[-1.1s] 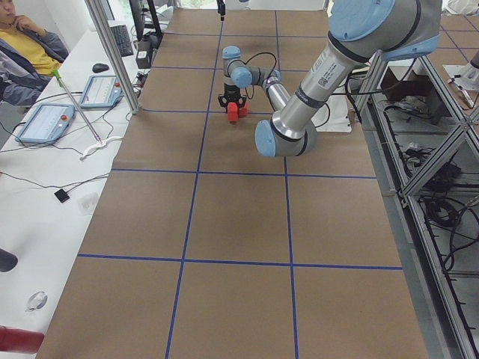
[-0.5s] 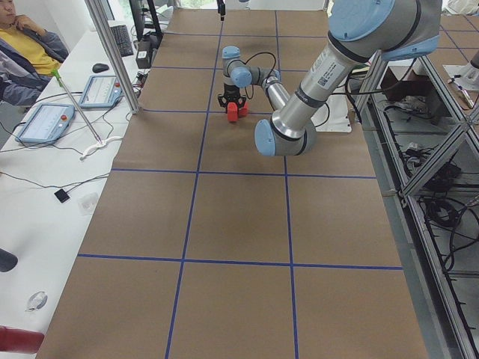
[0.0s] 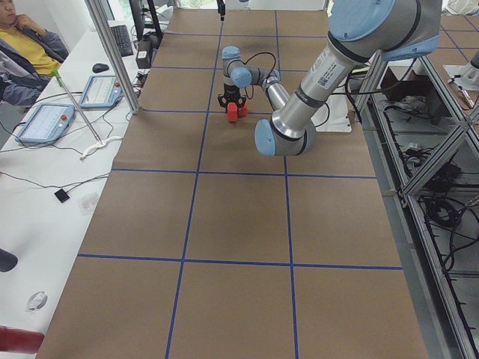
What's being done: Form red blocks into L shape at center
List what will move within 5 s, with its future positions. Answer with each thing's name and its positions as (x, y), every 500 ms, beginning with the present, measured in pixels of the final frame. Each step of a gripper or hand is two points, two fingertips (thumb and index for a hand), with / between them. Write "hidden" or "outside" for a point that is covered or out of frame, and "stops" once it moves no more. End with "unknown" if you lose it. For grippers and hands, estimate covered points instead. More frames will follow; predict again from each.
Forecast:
person's hand: (15, 22)/(19, 29) (15, 21)/(19, 29) (15, 21)/(19, 28) (15, 20)/(19, 28) (19, 18)/(21, 22) (24, 16)/(23, 15) (30, 13)/(25, 7) (30, 13)/(26, 8) stops
robot's left gripper: (228, 113)/(237, 114) (228, 113)/(237, 114) (228, 113)/(238, 113) (228, 113)/(238, 114) (228, 113)/(238, 114) (227, 113)/(239, 114) (226, 111)/(237, 111) (222, 104)/(234, 105) (203, 107)/(218, 108) (172, 129)/(192, 129) (163, 188)/(182, 176)

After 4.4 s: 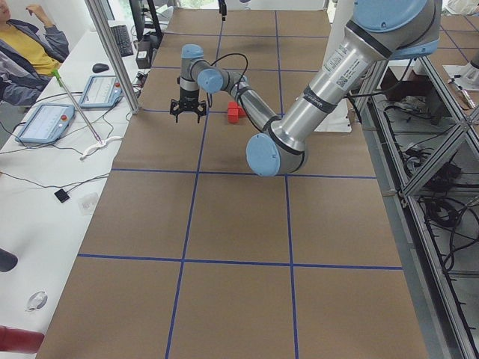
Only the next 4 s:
person's hand: (31, 14)/(26, 9) (31, 15)/(26, 10) (32, 16)/(27, 12) (31, 17)/(26, 13) (24, 17)/(20, 14) (18, 17)/(15, 15) (16, 20)/(15, 22) stops
robot's left gripper: (179, 121)/(199, 122) (161, 172)/(181, 163) (182, 246)/(194, 224) (197, 273)/(206, 246) stops

